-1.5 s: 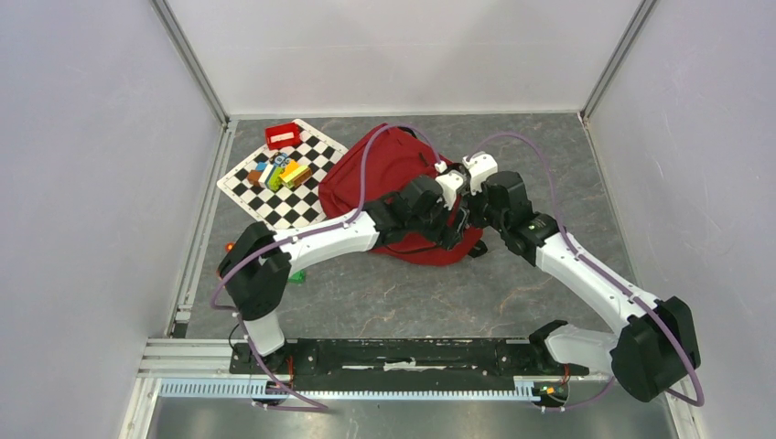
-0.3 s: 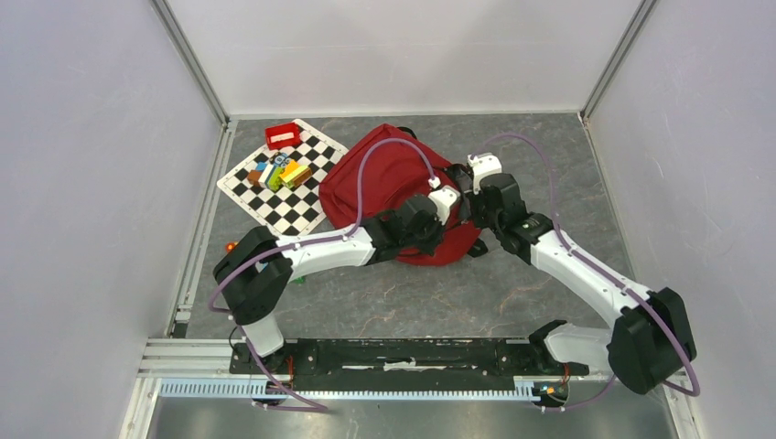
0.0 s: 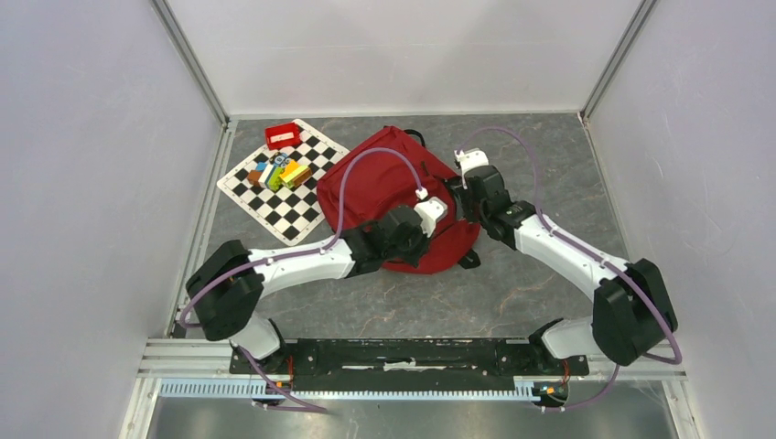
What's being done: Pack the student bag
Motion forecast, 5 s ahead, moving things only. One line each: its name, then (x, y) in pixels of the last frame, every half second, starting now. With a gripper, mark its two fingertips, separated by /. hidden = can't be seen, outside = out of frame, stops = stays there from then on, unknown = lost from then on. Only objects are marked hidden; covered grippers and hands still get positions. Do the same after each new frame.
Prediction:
red backpack: (398, 200) (397, 209) (396, 217) stops
robot's left gripper: (428, 250)/(428, 250) (390, 266)/(396, 271) (420, 226)/(444, 243) (407, 260)/(428, 277) (406, 279)/(419, 291) (405, 276)/(421, 291) (424, 287)/(430, 294) (429, 296)/(429, 296) (438, 294)/(438, 294) stops
robot's right gripper: (474, 203)/(474, 203) (480, 193)/(480, 193) (462, 200)/(464, 199) (440, 241)/(456, 232) (444, 268)/(451, 264) (450, 243)/(450, 243) (452, 275)/(458, 274) (450, 269)/(460, 269) (453, 272)/(464, 270) (453, 264)/(463, 262) (450, 270)/(459, 268)

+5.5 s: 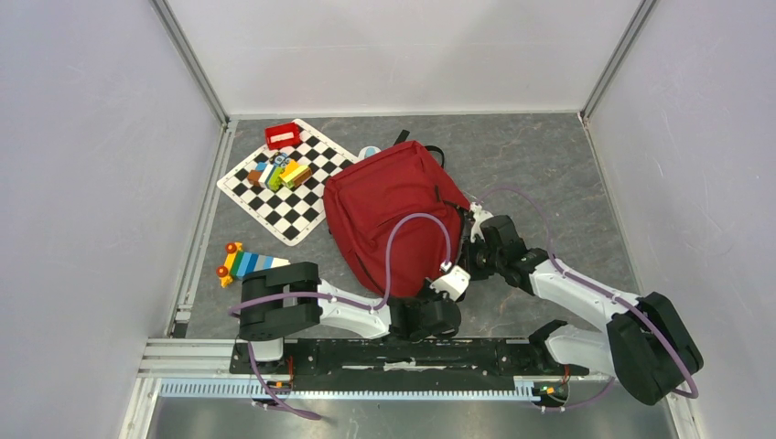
robot's left gripper: (438, 294)/(438, 294) (438, 286)/(439, 287) (431, 292)/(432, 292) (418, 288)/(428, 295) (436, 255)/(467, 272) (454, 249)/(470, 258) (464, 265)/(464, 265) (455, 282)/(455, 282) (453, 288)/(453, 288) (449, 287)/(453, 291) (459, 262)/(478, 271)
robot's right gripper: (452, 272)/(452, 272) (461, 243)/(461, 243) (475, 230)/(475, 230) (467, 221)/(467, 221) (469, 218)/(469, 218) (469, 219)/(469, 219) (472, 222)/(472, 222) (472, 227)/(472, 227) (469, 228)/(469, 228) (466, 221)/(466, 221) (468, 209)/(468, 209)

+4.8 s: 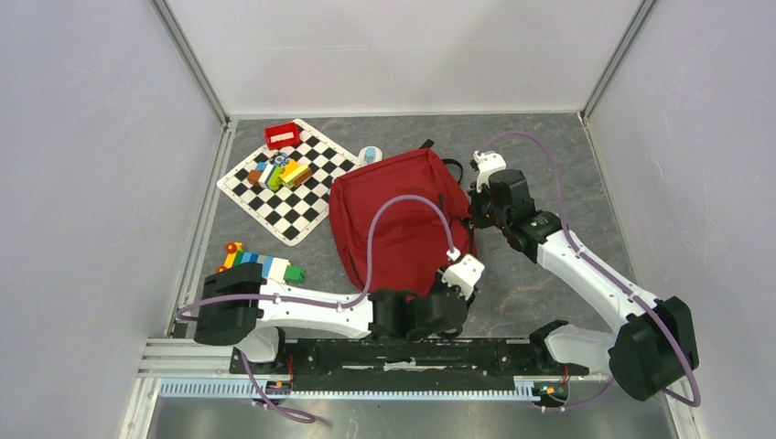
robot's left gripper: (457, 286)/(471, 297) (455, 257)/(477, 266) (462, 264)/(462, 264) (453, 291)/(453, 291) (452, 296)/(452, 296) (462, 267)/(496, 290) (418, 209)/(451, 217) (445, 198)/(460, 201) (438, 211)/(449, 214) (445, 218)/(445, 218) (438, 213)/(438, 213)
robot's right gripper: (470, 209)/(470, 209) (468, 207)/(468, 207) (471, 210)/(471, 210) (470, 222)/(470, 222) (466, 226)/(466, 226) (465, 196)/(494, 189) (459, 202)/(485, 197) (471, 212)/(495, 213) (475, 211)/(498, 212) (474, 209)/(500, 210) (454, 220)/(478, 218)

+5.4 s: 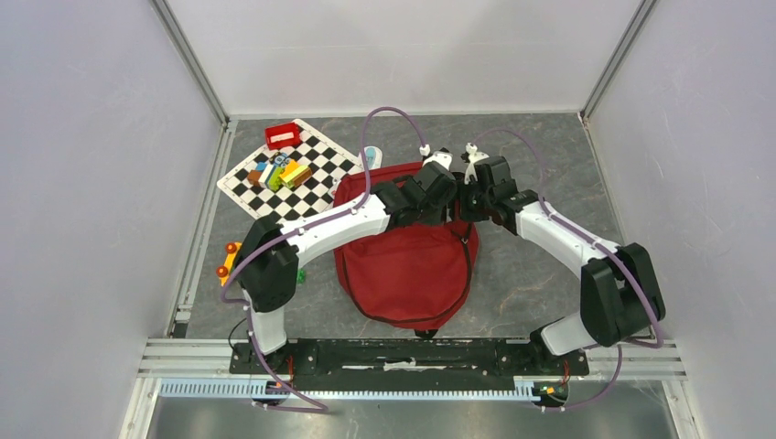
robot's left gripper: (436, 215)/(436, 215) (434, 217)/(434, 217) (411, 216)/(411, 216) (365, 223)/(365, 223) (341, 226)/(372, 220) (353, 223)/(385, 214) (403, 225)/(431, 238) (428, 251)/(444, 265) (427, 244)/(454, 267) (393, 207)/(426, 223) (381, 213)/(413, 227)
robot's right gripper: (439, 215)/(460, 213) (439, 215)/(444, 215) (449, 210)/(449, 210) (464, 207)/(464, 207) (459, 182)/(475, 177) (438, 190)/(455, 184) (448, 188)/(448, 188) (447, 179)/(447, 179) (439, 175)/(448, 173) (444, 184)/(468, 171) (445, 224)/(464, 206)

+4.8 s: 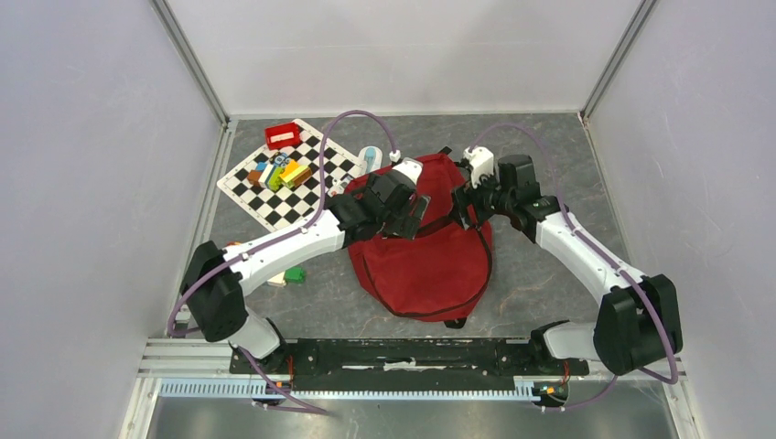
red backpack: (420, 238) (420, 238) (420, 238) (420, 238) (420, 238) (420, 238) (420, 238) (420, 238) (422, 237) (469, 246) (477, 249)
robot's left gripper: (380, 209)/(413, 223) (381, 214)/(413, 227) (377, 223)/(409, 235) (375, 223)/(408, 235) (381, 209)/(412, 224) (386, 207)/(415, 221) (399, 212)/(399, 212) (400, 213)/(400, 213) (404, 207)/(404, 207) (450, 188)/(450, 188) (473, 190)/(473, 190)
robot's right gripper: (449, 215)/(470, 199) (441, 221)/(461, 203) (436, 234)/(454, 213) (436, 226)/(451, 209) (441, 203)/(441, 203) (441, 200)/(441, 200) (445, 196)/(475, 182) (433, 183)/(458, 173) (442, 172)/(442, 172) (514, 165)/(514, 165) (530, 195)/(530, 195)

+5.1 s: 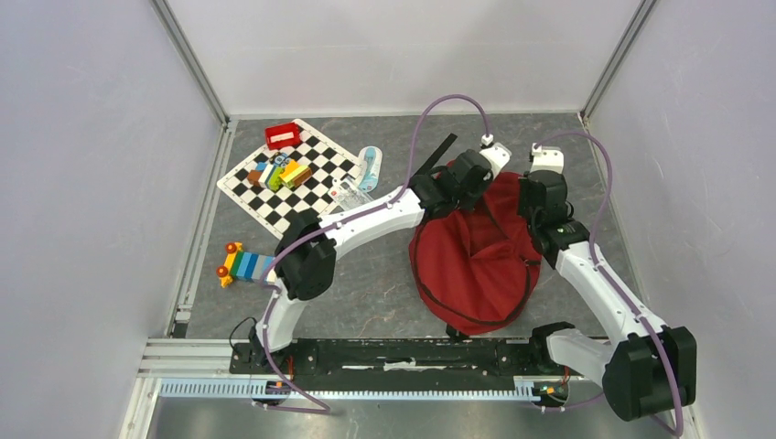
clear flat stationery packet: (359, 205) (359, 205) (359, 205) (359, 205) (359, 205) (359, 205) (359, 205) (368, 200) (381, 194) (419, 224) (433, 242)
robot's left gripper: (472, 189)/(472, 189) (438, 174)/(468, 194) (352, 176)/(384, 173) (319, 185)/(348, 176) (322, 179)/(346, 175) (335, 179)/(346, 178) (339, 184)/(341, 184) (340, 181)/(340, 181) (355, 167)/(355, 167) (410, 197)/(410, 197) (404, 221)/(404, 221)
robot's right gripper: (527, 195)/(532, 195) (492, 200)/(524, 190) (474, 208)/(501, 193) (462, 217)/(487, 197) (478, 208)/(480, 207) (481, 204)/(481, 204) (481, 205)/(481, 205) (485, 200)/(485, 200) (482, 197)/(482, 197) (480, 193)/(480, 193) (462, 200)/(489, 187)

